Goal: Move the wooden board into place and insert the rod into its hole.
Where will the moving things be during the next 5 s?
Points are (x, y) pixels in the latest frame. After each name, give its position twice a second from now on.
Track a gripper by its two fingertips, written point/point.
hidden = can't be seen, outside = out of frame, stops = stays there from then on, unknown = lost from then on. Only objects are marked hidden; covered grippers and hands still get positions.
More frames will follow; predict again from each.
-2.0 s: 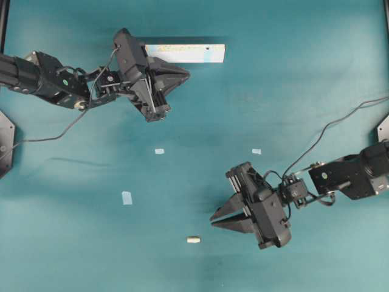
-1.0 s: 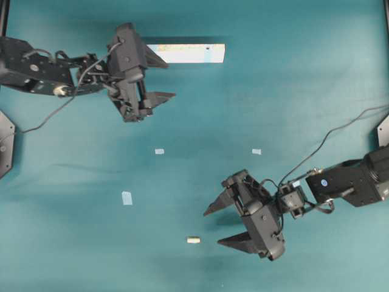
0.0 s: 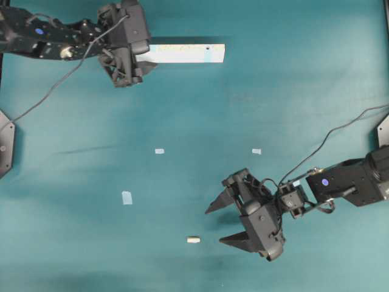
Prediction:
white wooden board with hole: (173, 54) (173, 54) (176, 56) (191, 60) (212, 111) (219, 146) (217, 142) (214, 145) (211, 147) stops
left gripper: (150, 36)/(157, 64) (160, 43)/(165, 67) (167, 52)/(168, 64) (180, 56)/(182, 69) (198, 108)/(201, 121) (204, 142)/(206, 154) (203, 139)/(205, 151) (201, 141)/(202, 153) (199, 144)/(200, 157) stops
right gripper: (205, 213)/(219, 240) (205, 213)/(220, 240) (206, 212)/(220, 239) (208, 211)/(222, 238) (208, 210)/(223, 237) (208, 210)/(222, 237) (209, 210)/(223, 236) (209, 210)/(223, 236) (209, 210)/(223, 236) (201, 215)/(215, 244) (187, 223)/(198, 252)

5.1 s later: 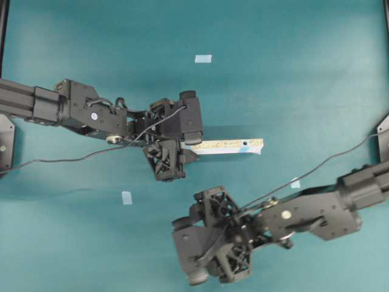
right gripper: (185, 224)/(195, 253) (186, 226)/(192, 254) (188, 226)/(194, 254) (189, 226)/(194, 253) (190, 228)/(194, 252) (191, 230)/(194, 249) (192, 234)/(194, 245) (193, 236)/(194, 243) (190, 235)/(191, 241) (190, 234)/(190, 240) (189, 232)/(190, 238)

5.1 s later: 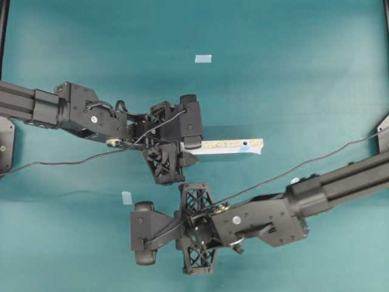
short wooden rod: hidden hidden (202, 187) (224, 164) (245, 140) (252, 132) (249, 134) (246, 136) (244, 139) (242, 142) (243, 143)
right gripper: (189, 231)/(190, 237) (186, 210)/(187, 215) (201, 185)/(202, 190) (222, 161)/(223, 166) (244, 138)/(245, 142) (251, 129)/(252, 134) (248, 132)/(248, 136) (245, 134)/(245, 139) (242, 137)/(243, 142) (241, 139)/(241, 144) (242, 141)/(242, 145)

